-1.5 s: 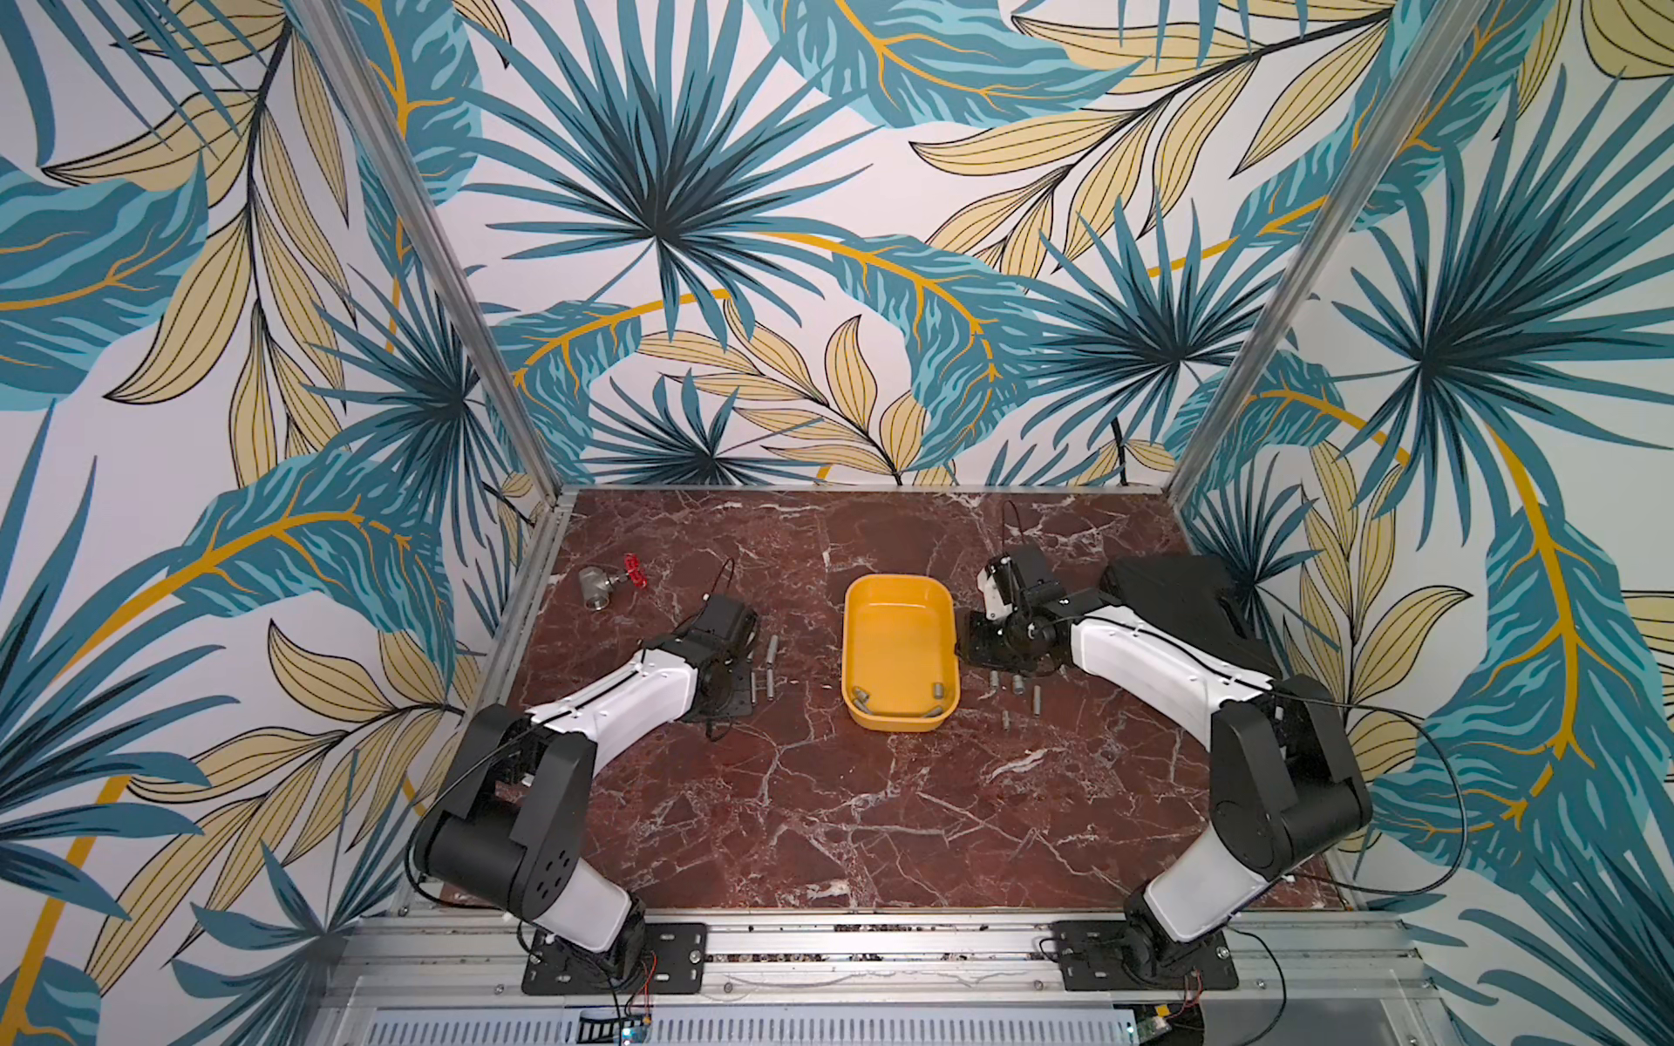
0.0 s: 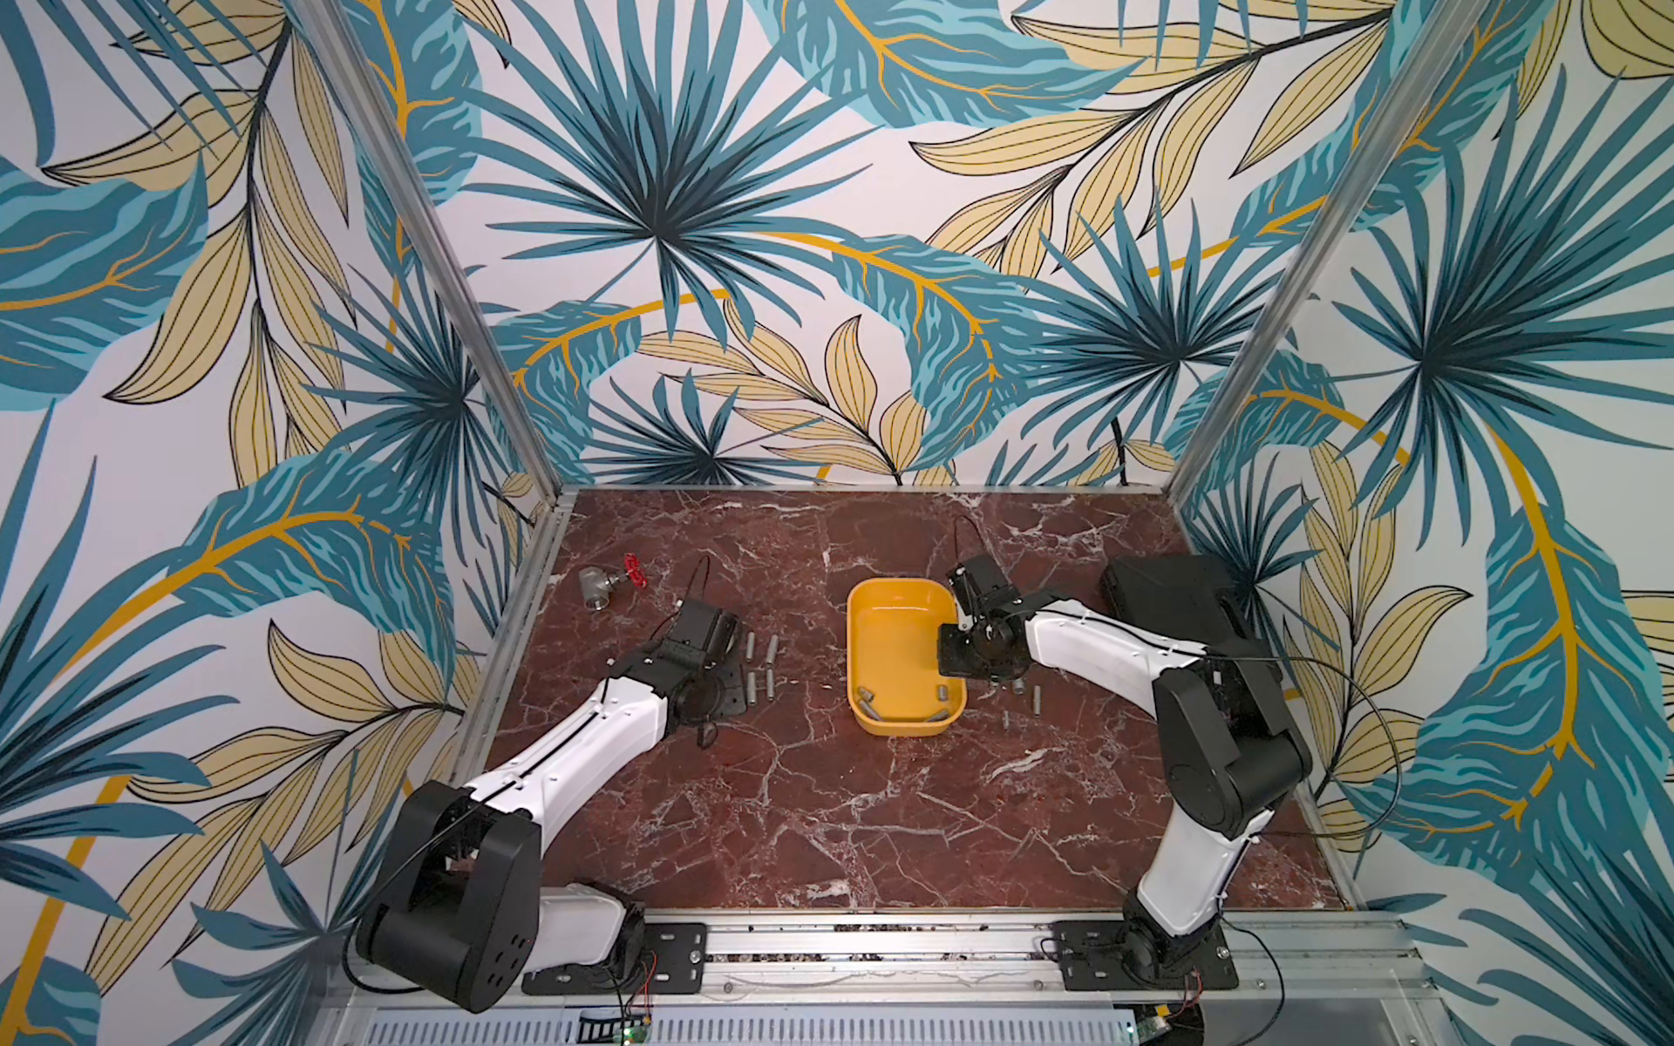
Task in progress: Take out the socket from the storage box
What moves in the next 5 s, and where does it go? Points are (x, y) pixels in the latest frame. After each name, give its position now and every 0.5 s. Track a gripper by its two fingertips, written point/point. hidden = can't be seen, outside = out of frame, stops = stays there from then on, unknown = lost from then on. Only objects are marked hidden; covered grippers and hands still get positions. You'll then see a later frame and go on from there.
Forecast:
long metal socket: (942, 698) (931, 681) (921, 663) (910, 646) (909, 635) (908, 625) (908, 625) hidden hidden hidden hidden
short metal socket: (942, 690) (934, 673) (926, 655) (918, 638) (917, 629) (916, 620) hidden hidden hidden hidden hidden
short metal socket: (866, 696) (865, 678) (864, 661) (863, 643) (862, 632) stops
long metal socket: (871, 706) (874, 685) (878, 664) (882, 643) (880, 632) (879, 620) stops
robot's left gripper: (709, 698)/(733, 694) (711, 691)/(736, 686) (719, 691)/(743, 686) (721, 697)/(746, 691) (729, 701)/(753, 696) (734, 708)/(758, 704) (739, 710)/(763, 705) stops
robot's right gripper: (951, 665)/(953, 665) (955, 694)/(957, 694) (960, 724)/(963, 724) (953, 690)/(955, 690) (938, 673)/(953, 674) (932, 614)/(953, 612) (917, 625)/(934, 621) (905, 622)/(919, 618) (900, 629)/(912, 626) (899, 632)/(904, 630) (907, 584)/(912, 583)

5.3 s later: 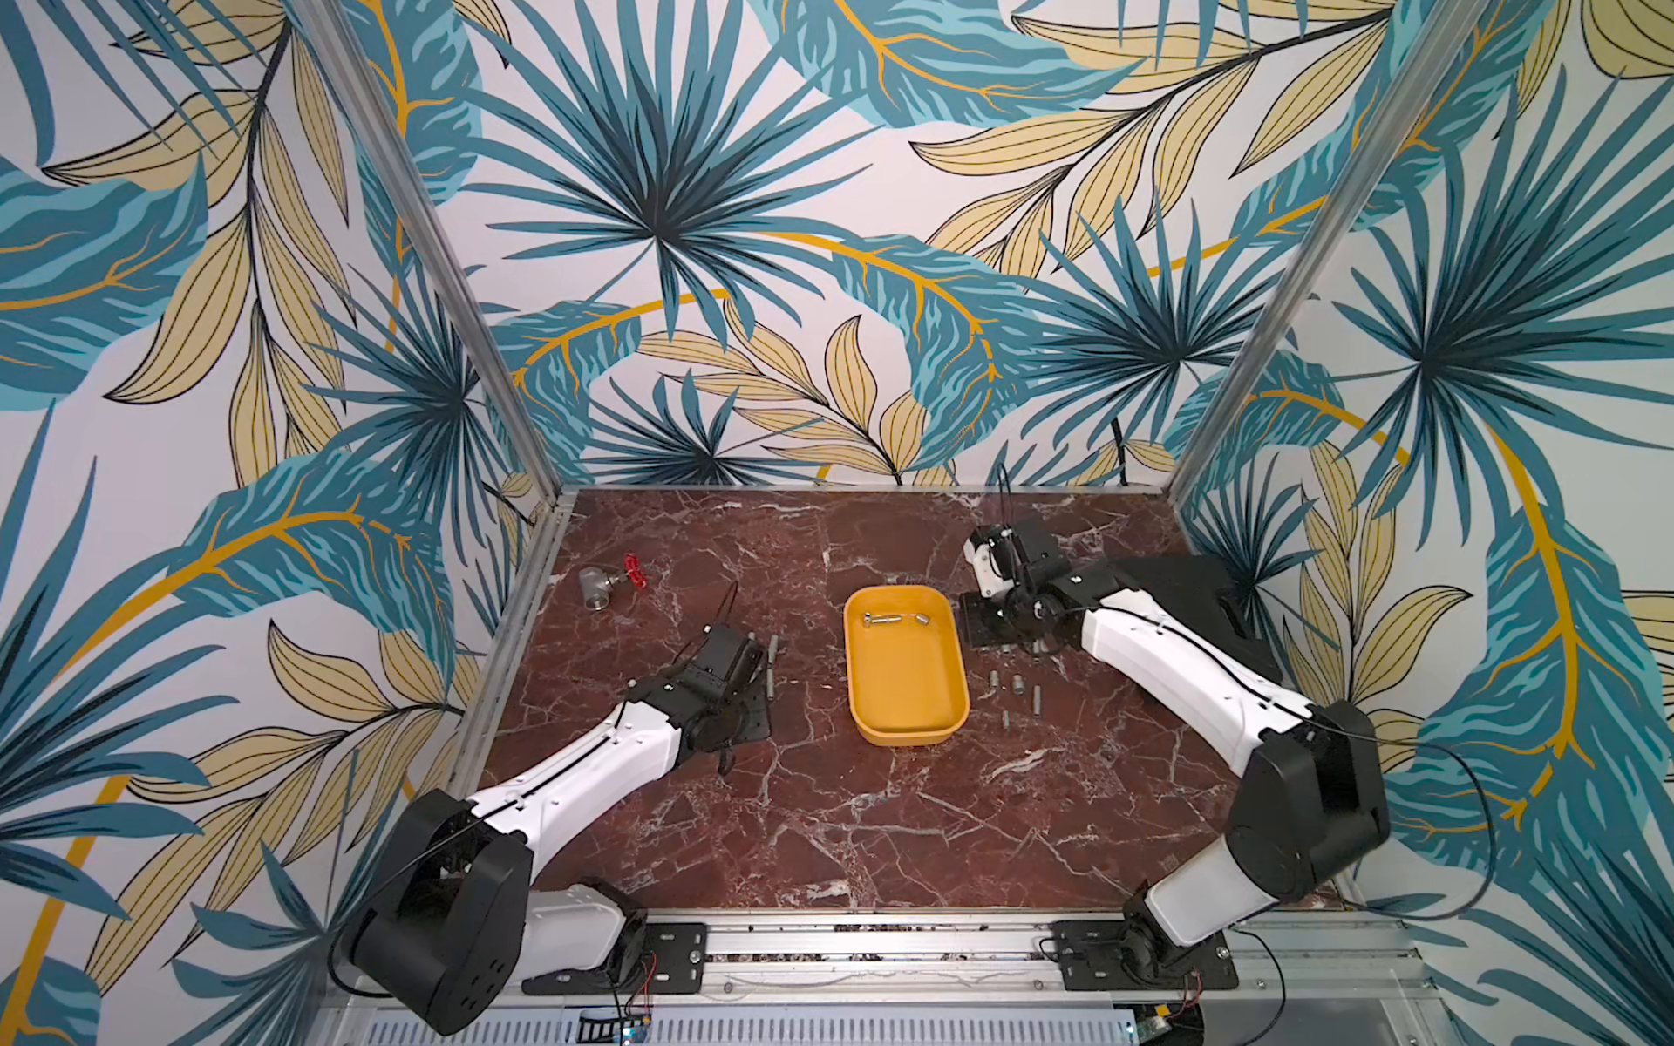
robot's left gripper: (738, 721)/(763, 717) (750, 719)/(775, 715) (758, 717)/(783, 713) (759, 718)/(783, 714) (758, 718)/(785, 714) (779, 675)/(807, 673) (864, 625)/(891, 630) (904, 631)/(928, 638) (914, 622)/(939, 631) stops
robot's right gripper: (960, 627)/(965, 626) (1017, 711)/(1023, 712) (1020, 724)/(1025, 725) (1022, 728)/(1028, 729) (1019, 726)/(1032, 729) (1024, 689)/(1038, 692) (1025, 697)/(1039, 700) stops

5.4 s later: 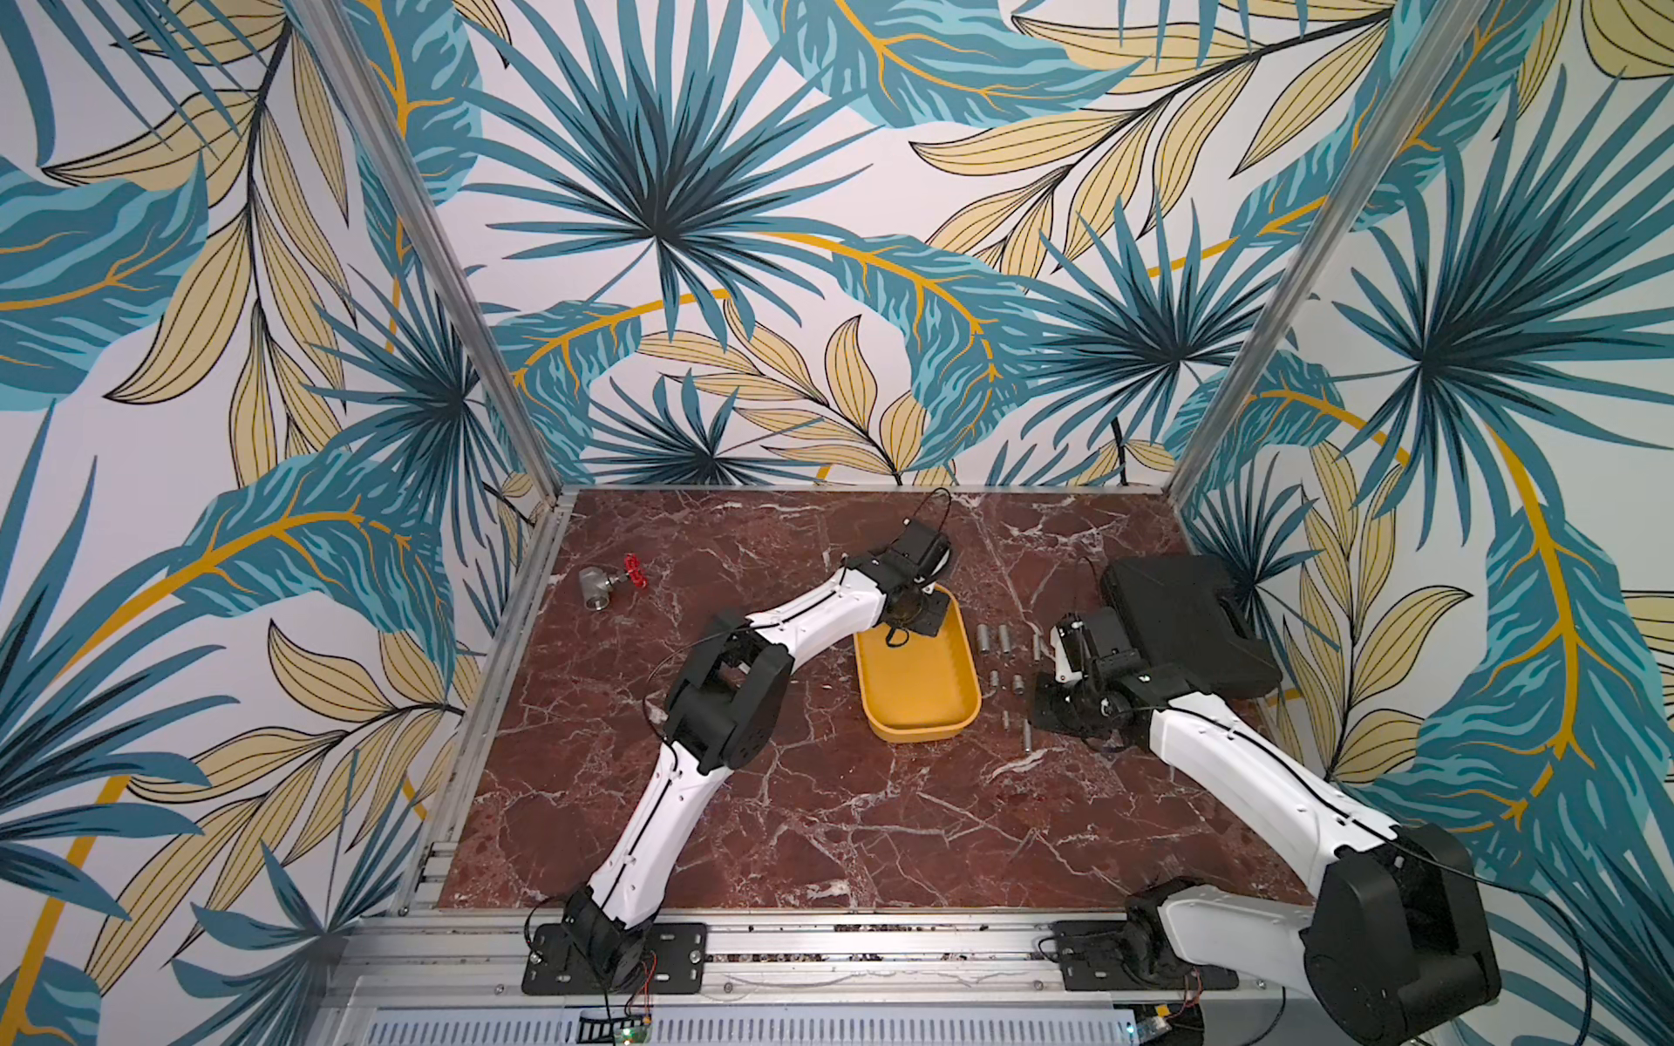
robot's left gripper: (924, 613)/(934, 617) (829, 604)/(841, 605) (761, 722)/(773, 721) (749, 729)/(763, 727) (741, 727)/(765, 724) (740, 729)/(762, 726) (741, 737)/(756, 735) (736, 712)/(751, 712) (737, 670)/(751, 670) stops

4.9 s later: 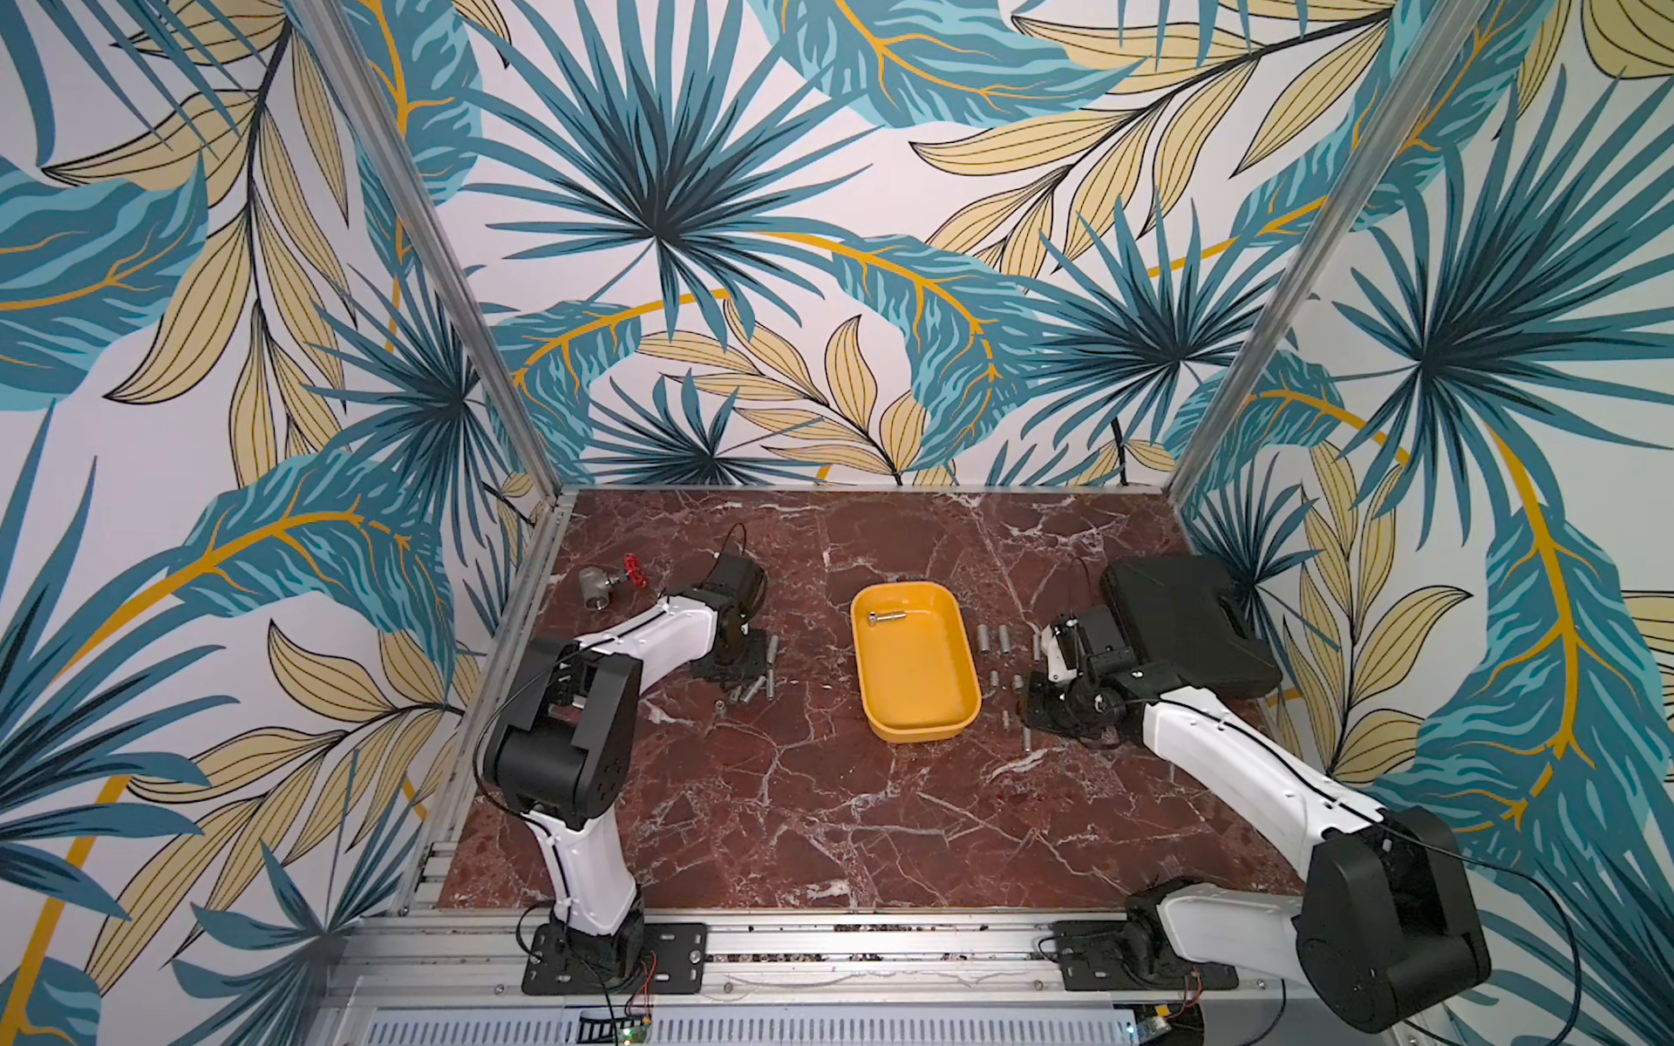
robot's left gripper: (731, 671)/(750, 670) (716, 631)/(740, 628) (722, 709)/(747, 705) (722, 729)/(747, 723) (724, 731)/(748, 725) (724, 731)/(748, 725) (724, 733)/(749, 727) (745, 728)/(770, 723) stops
robot's right gripper: (1017, 710)/(1030, 713) (953, 636)/(966, 637) (897, 616)/(910, 615) (866, 613)/(879, 612) (865, 620)/(878, 619) (869, 619)/(877, 619) (922, 613)/(931, 612) (1004, 707)/(1014, 707) (1043, 721)/(1052, 723) stops

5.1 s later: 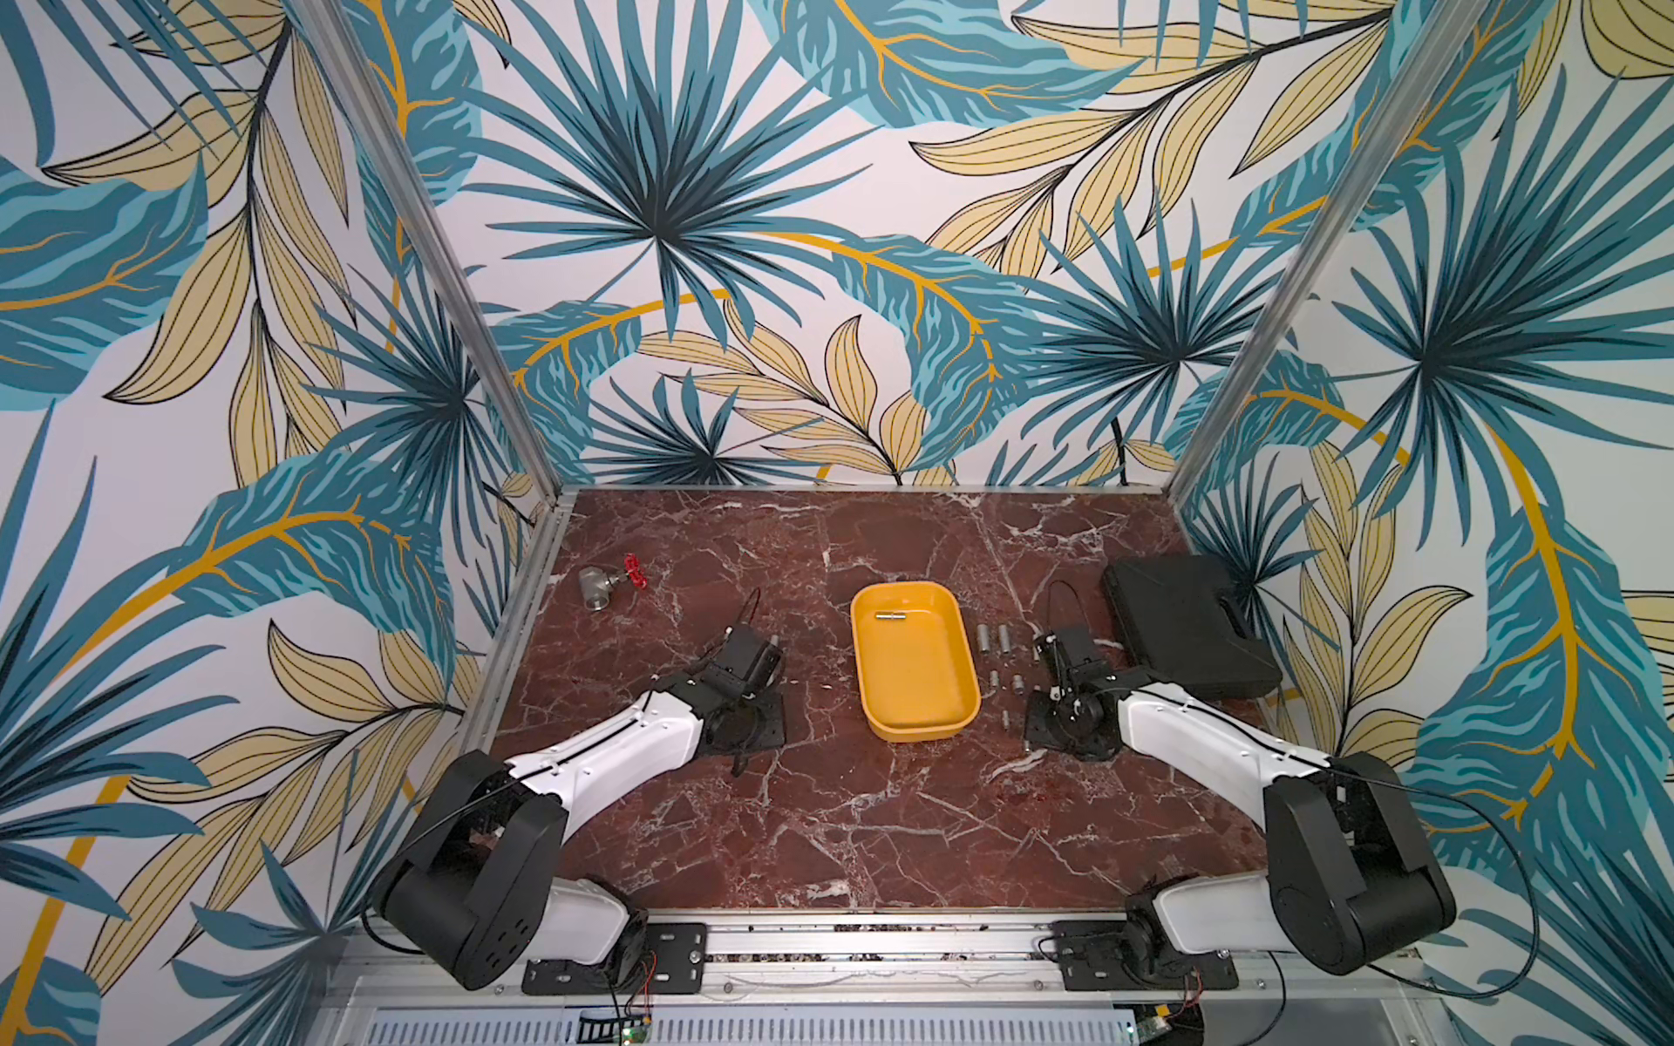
long metal socket: (889, 617) (889, 617) (889, 617) (889, 617) hidden hidden hidden hidden hidden (939, 625) (939, 625)
robot's left gripper: (755, 733)/(780, 730) (756, 729)/(782, 725) (778, 678)/(805, 677) (855, 597)/(878, 606) (881, 618)/(901, 631) (884, 601)/(904, 616) (893, 600)/(914, 617) (895, 610)/(910, 621) (898, 637)/(906, 643) (896, 632)/(914, 642) (916, 623)/(937, 632)

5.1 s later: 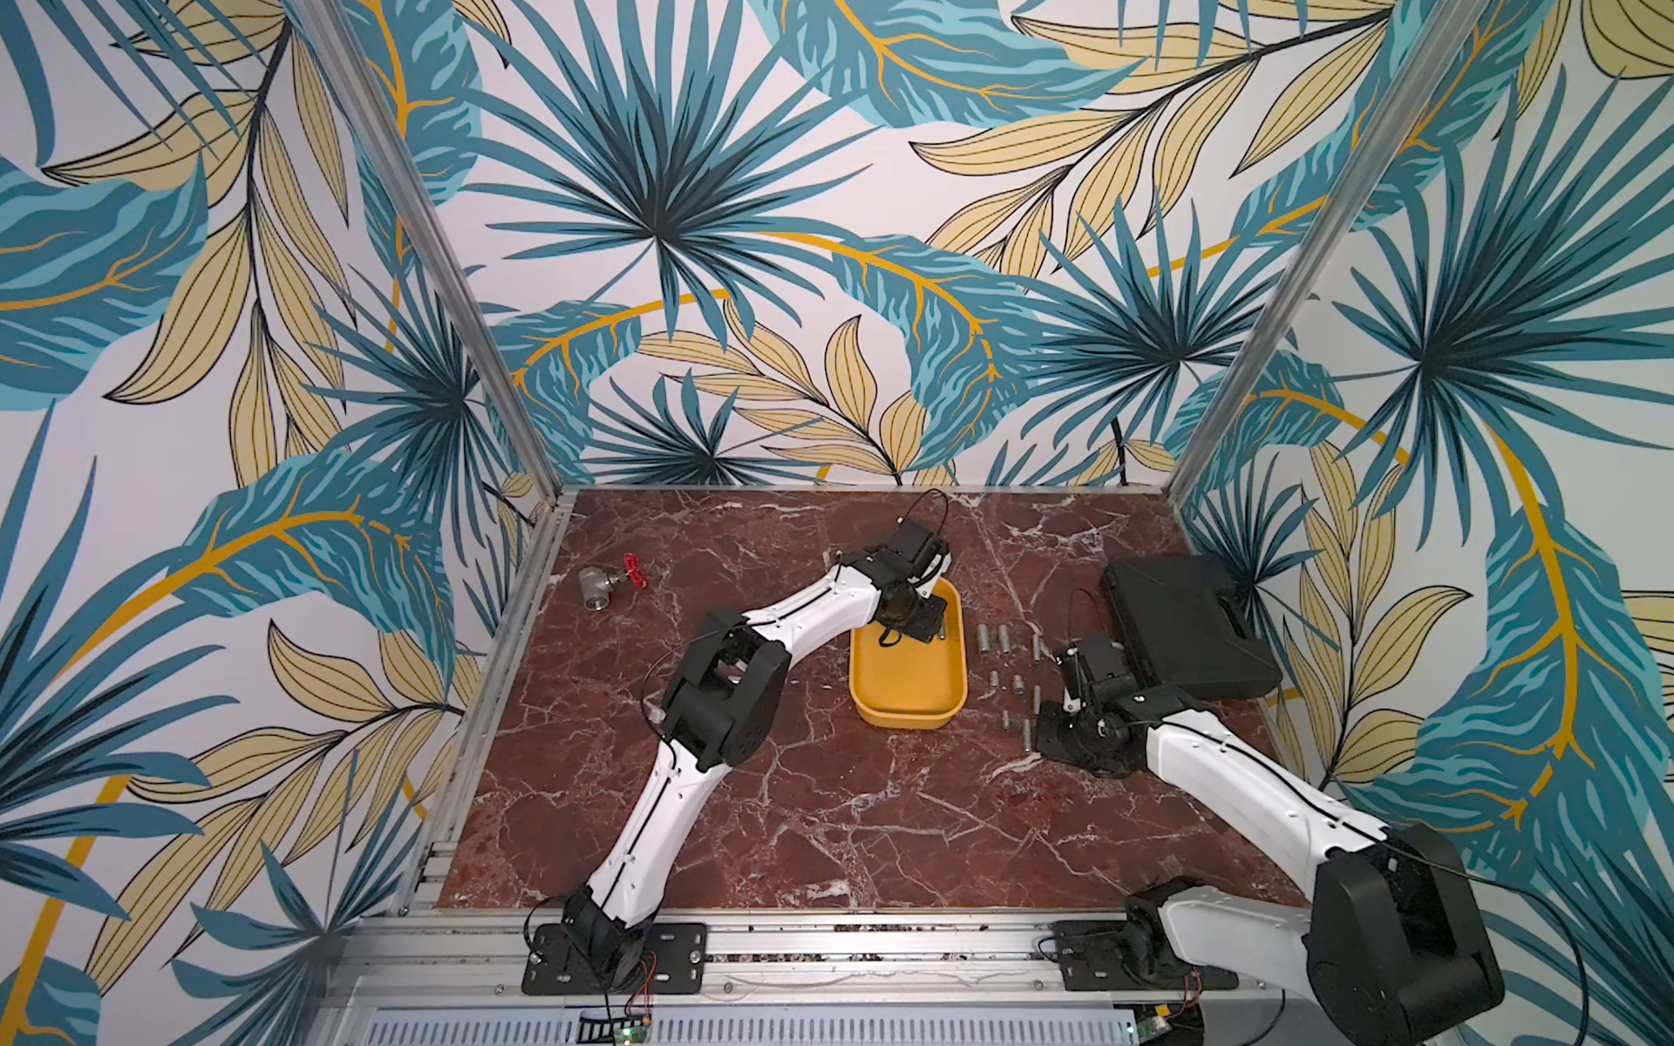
robot's left gripper: (919, 620)/(940, 629) (928, 616)/(949, 622) (920, 617)/(937, 624) (903, 630)/(912, 634) (898, 632)/(904, 635) (829, 616)/(836, 617) (755, 738)/(763, 737) (752, 747)/(760, 746) (748, 741)/(763, 740) (741, 736)/(760, 735) (714, 702)/(738, 701)

